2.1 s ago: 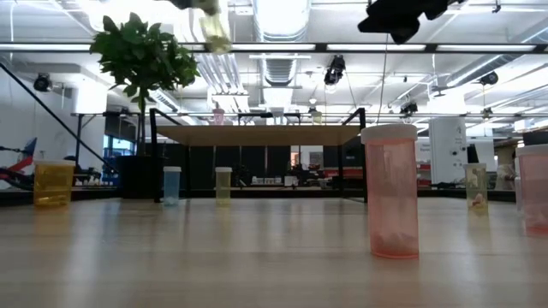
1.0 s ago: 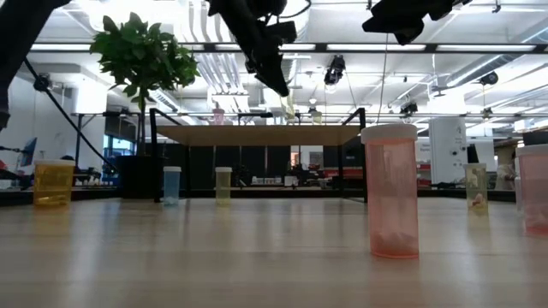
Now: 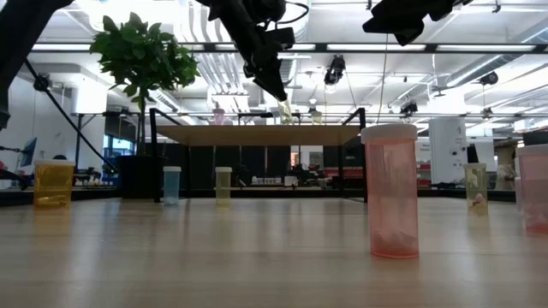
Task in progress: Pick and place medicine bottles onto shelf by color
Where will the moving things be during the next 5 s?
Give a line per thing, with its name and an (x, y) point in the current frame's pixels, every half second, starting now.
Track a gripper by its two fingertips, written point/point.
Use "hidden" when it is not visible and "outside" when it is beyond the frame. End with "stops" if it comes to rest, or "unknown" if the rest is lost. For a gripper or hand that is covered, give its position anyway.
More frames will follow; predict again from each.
robot's left gripper: (281, 99)/(282, 98) (280, 100)/(282, 99) (283, 105)/(285, 104) (286, 103)/(288, 102) (285, 103)/(287, 102) (281, 93)/(285, 91) (309, 26)/(311, 16) outside outside outside outside
robot's right gripper: (374, 15)/(366, 28) (374, 15)/(366, 28) (374, 16)/(366, 28) (374, 16)/(366, 28) (374, 15)/(366, 28) (374, 17)/(366, 29) (367, 22)/(360, 29) (391, 21)/(383, 27) (401, 26)/(396, 34) (409, 25)/(400, 35) (410, 39)/(402, 50)

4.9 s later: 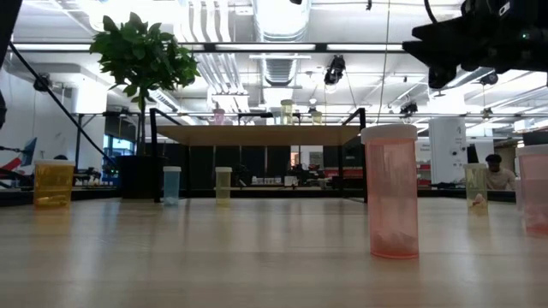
robot's left gripper: outside outside outside outside outside (259, 31)/(258, 15) (225, 18)/(221, 8) (212, 16)/(207, 6) stops
robot's right gripper: (410, 35)/(402, 46) (410, 41)/(402, 52) (410, 44)/(402, 55) (395, 21)/(388, 33) (368, 18)/(366, 27) (317, 45)/(321, 51) (285, 68)/(292, 73) (288, 86)/(293, 92) (283, 107)/(288, 110) stops

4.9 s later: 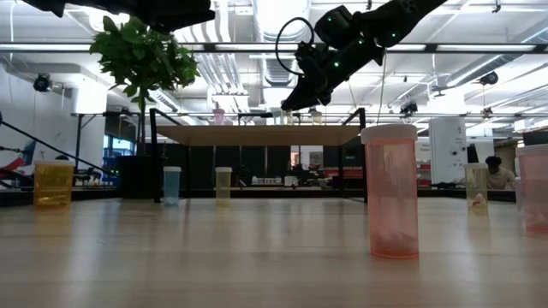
pale yellow pill bottle: (287, 114) (296, 104) (318, 109) (322, 114) stops
pale yellow pill bottle: (223, 186) (223, 186) (223, 186) (223, 186) (223, 186) (223, 186) (223, 186) (223, 186) (237, 171) (241, 83) (208, 83)
robot's left gripper: (213, 13)/(209, 3) (213, 13)/(209, 3) (213, 12)/(209, 1) (214, 9)/outside (217, 39)/(212, 25) (221, 139)/(224, 140) (223, 168)/(230, 174) (228, 167)/(233, 171) (235, 165)/(238, 166) (251, 58)/(254, 55) (206, 73)/(211, 73)
robot's right gripper: (284, 106)/(286, 108) (294, 93)/(296, 95) (315, 100)/(319, 102) (318, 108)/(322, 110) (317, 74)/(324, 80) (324, 13)/(326, 28) (326, 4)/(326, 19) (328, 7)/(327, 22) (330, 12)/(329, 26) stops

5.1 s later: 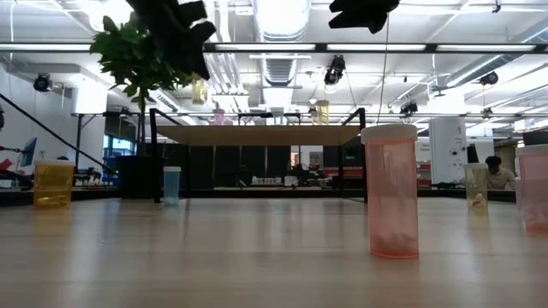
pale yellow pill bottle: (200, 88) (191, 111) stops
robot's left gripper: (201, 78)/(207, 78) (193, 100)/(199, 101) (191, 104)/(199, 105) (190, 95)/(200, 97) (204, 53)/(210, 47) (223, 11)/(225, 0) (224, 11)/(225, 1) (225, 9)/outside (225, 9)/outside (225, 9)/outside (221, 9)/(222, 0)
robot's right gripper: (331, 11)/(330, 25) (333, 17)/(331, 30) (333, 17)/(331, 31) (355, 51)/(358, 66) (399, 107)/(396, 113) (407, 147)/(409, 145) (404, 162)/(408, 160) (399, 170)/(403, 167) (399, 176)/(402, 173) (395, 166)/(397, 165) (345, 76)/(348, 82)

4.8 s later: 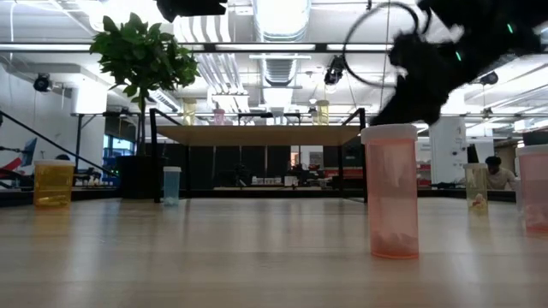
light blue pill bottle: hidden (301, 48) (269, 82) (243, 111) (242, 118) (246, 119) stops
robot's left gripper: (224, 10)/outside outside outside outside outside outside outside (215, 12)/(215, 1) (177, 48)/(172, 19) (39, 142)/(52, 142) (50, 145)/(70, 149)
robot's right gripper: (372, 122)/(374, 125) (299, 36)/(303, 43) (249, 70)/(255, 73) (241, 102)/(247, 104) (242, 111)/(248, 112) (243, 114)/(253, 115) (243, 98)/(255, 100) (264, 49)/(273, 53) (302, 24)/(305, 32) (319, 25)/(322, 34) (322, 27)/(324, 35)

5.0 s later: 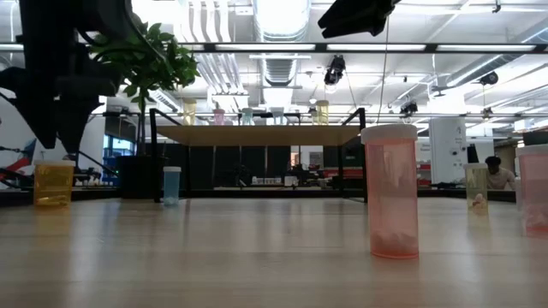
wide amber pill bottle: (53, 184) (53, 184) (56, 184) (63, 184) (65, 185) (85, 145) (189, 53) (227, 80) (229, 100) (228, 110) (227, 111)
robot's left gripper: (50, 145)/(70, 149) (47, 155)/(65, 165) (53, 161)/(70, 170) (61, 168)/(77, 176) (64, 168)/(76, 174) (89, 135)/(95, 131) (195, 51)/(193, 40) (233, 80)/(230, 77) (231, 96)/(230, 95) (230, 103)/(229, 103) (230, 104)/(229, 105)
robot's right gripper: (322, 27)/(324, 35) (321, 26)/(324, 35) (322, 27)/(324, 36) (322, 27)/(324, 36) (322, 27)/(325, 37) (324, 31)/(326, 39) (333, 37)/(335, 45) (355, 31)/(356, 43) (358, 37)/(360, 48) stops

